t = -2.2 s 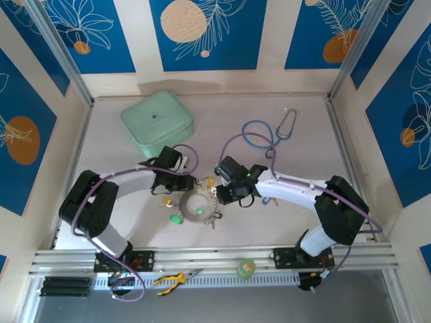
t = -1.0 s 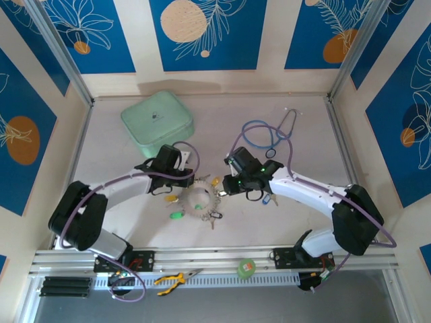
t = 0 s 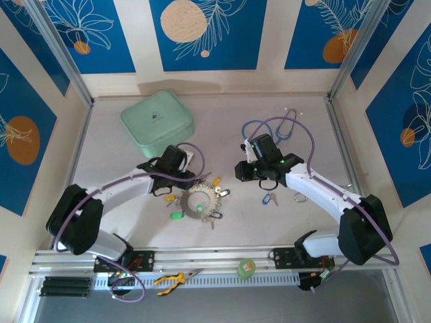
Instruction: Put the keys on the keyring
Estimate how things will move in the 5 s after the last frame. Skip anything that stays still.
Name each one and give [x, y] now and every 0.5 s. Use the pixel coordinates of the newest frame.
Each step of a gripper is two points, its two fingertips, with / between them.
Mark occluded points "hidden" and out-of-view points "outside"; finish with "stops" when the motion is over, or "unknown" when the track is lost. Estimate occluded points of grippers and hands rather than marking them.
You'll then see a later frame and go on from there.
metal keyring disc with tagged keys: [199, 201] [199, 201] [199, 201] [199, 201] [199, 201] [199, 201] [199, 201] [198, 198] [199, 192] [207, 194] [210, 200]
robot's left gripper: [185, 178]/[192, 180] [189, 179]/[196, 180] [192, 180]/[197, 181] [194, 181]/[198, 182] [190, 180]/[196, 180] [189, 182]/[194, 182] [189, 184]/[191, 184] [187, 179]/[187, 179] [196, 173]/[196, 173] [207, 186]/[207, 186] [211, 193]/[211, 193]
robot's right gripper: [237, 172]/[240, 172] [238, 174]/[241, 173] [238, 175]/[241, 175] [239, 176]/[242, 175] [239, 177]/[242, 177] [239, 177]/[242, 177] [239, 177]/[242, 177] [239, 177]/[242, 177] [243, 170]/[246, 170] [230, 178]/[232, 174] [219, 196]/[220, 191]

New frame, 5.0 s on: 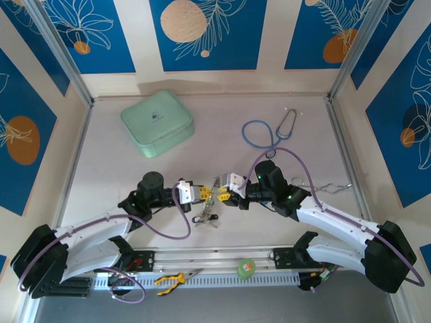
robot's right gripper: [219, 196]/[220, 191] [227, 188]/[231, 186] [218, 193]/[222, 195] [214, 195]/[217, 196] [213, 194]/[216, 195] [211, 193]/[213, 194] [211, 193]/[213, 194] [211, 193]/[212, 193] [218, 192]/[220, 192] [218, 181]/[221, 183] [211, 179]/[214, 183]

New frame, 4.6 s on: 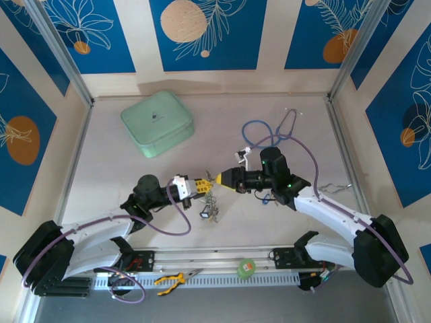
metal keyring disc with tagged keys: [209, 197] [210, 197] [205, 192] [196, 190] [191, 192] [191, 192] [191, 192] [190, 192] [189, 191] [189, 190] [197, 189]
robot's left gripper: [211, 185]/[211, 185] [212, 185]/[212, 185] [205, 176]/[205, 176] [189, 170]/[189, 170] [183, 174]/[183, 174] [182, 178]/[182, 178] [182, 178]/[182, 178] [183, 178]/[183, 178] [183, 178]/[183, 178] [176, 181]/[183, 173] [156, 166]/[174, 166]
robot's right gripper: [216, 180]/[220, 182] [210, 179]/[214, 183] [222, 180]/[228, 182] [211, 188]/[216, 187] [196, 186]/[201, 188] [192, 184]/[198, 187] [190, 182]/[196, 185] [189, 179]/[195, 181] [192, 178]/[194, 179] [193, 178]/[194, 178] [203, 171]/[203, 171]

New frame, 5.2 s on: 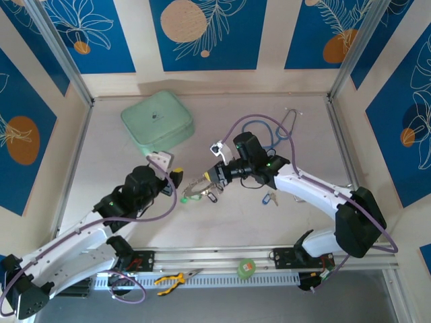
metal keyring disc with tagged keys: [201, 188] [210, 199] [211, 203] [210, 205] [210, 207] [209, 207] [208, 207] [206, 202] [201, 191] [197, 188] [199, 191]
robot's left gripper: [166, 163]/[179, 168] [194, 178]/[197, 184] [205, 189]/[206, 195] [207, 194]/[207, 194] [205, 195]/[205, 195] [205, 195]/[205, 195] [204, 194]/[205, 197] [205, 197]/[205, 197] [196, 175]/[196, 175] [196, 176]/[196, 176] [199, 185]/[199, 185]
robot's right gripper: [207, 174]/[207, 174] [211, 183]/[211, 183] [209, 192]/[209, 192] [209, 194]/[209, 194] [214, 196]/[214, 189] [212, 199]/[212, 193] [211, 197]/[211, 197] [210, 198]/[210, 196] [208, 194]/[209, 185] [201, 201]/[203, 194] [205, 194]/[208, 188]

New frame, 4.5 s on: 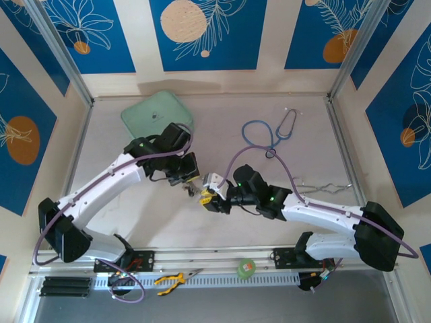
metal keyring disc with tagged keys: [197, 188] [199, 191] [201, 194] [203, 197] [203, 197] [203, 197] [203, 199] [203, 200] stops
robot's left gripper: [196, 176]/[196, 176] [199, 185]/[199, 185] [203, 187]/[203, 187] [202, 189]/[202, 189] [202, 189]/[202, 189] [202, 189]/[202, 189] [201, 189]/[203, 186] [176, 161]/[186, 154] [193, 178]/[195, 189] [205, 193]/[205, 195] [204, 193]/[204, 193]
robot's right gripper: [201, 201]/[203, 194] [205, 194]/[208, 188] [205, 190]/[207, 184] [207, 194]/[209, 187] [208, 196]/[210, 190] [203, 192]/[204, 186] [203, 187]/[203, 187] [207, 188]/[207, 188] [207, 190]/[207, 190] [208, 192]/[208, 192] [212, 193]/[214, 184]

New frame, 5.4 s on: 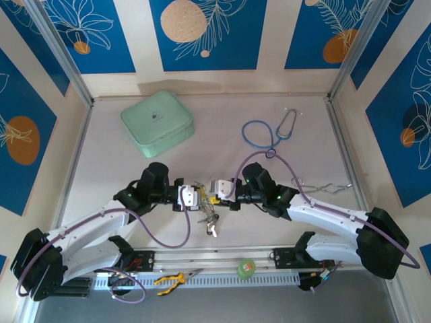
metal keyring disc with tagged keys: [207, 206] [207, 205] [207, 205] [206, 203] [205, 199] [205, 196] [205, 204] [205, 205] [205, 206] [202, 206] [200, 206]
robot's left gripper: [205, 195]/[205, 195] [206, 195]/[206, 195] [206, 193]/[206, 197] [204, 194]/[204, 195] [204, 192]/[204, 192] [203, 190]/[203, 190] [201, 195]/[201, 195] [201, 198]/[201, 198] [201, 197]/[201, 198] [199, 193]/[200, 206] [199, 196]/[200, 204]
robot's right gripper: [211, 198]/[212, 191] [209, 195]/[209, 193] [209, 194]/[209, 194] [208, 194]/[209, 194] [210, 197]/[210, 190] [214, 190]/[214, 184] [207, 198]/[207, 192] [205, 199]/[205, 195] [203, 196]/[203, 196] stops

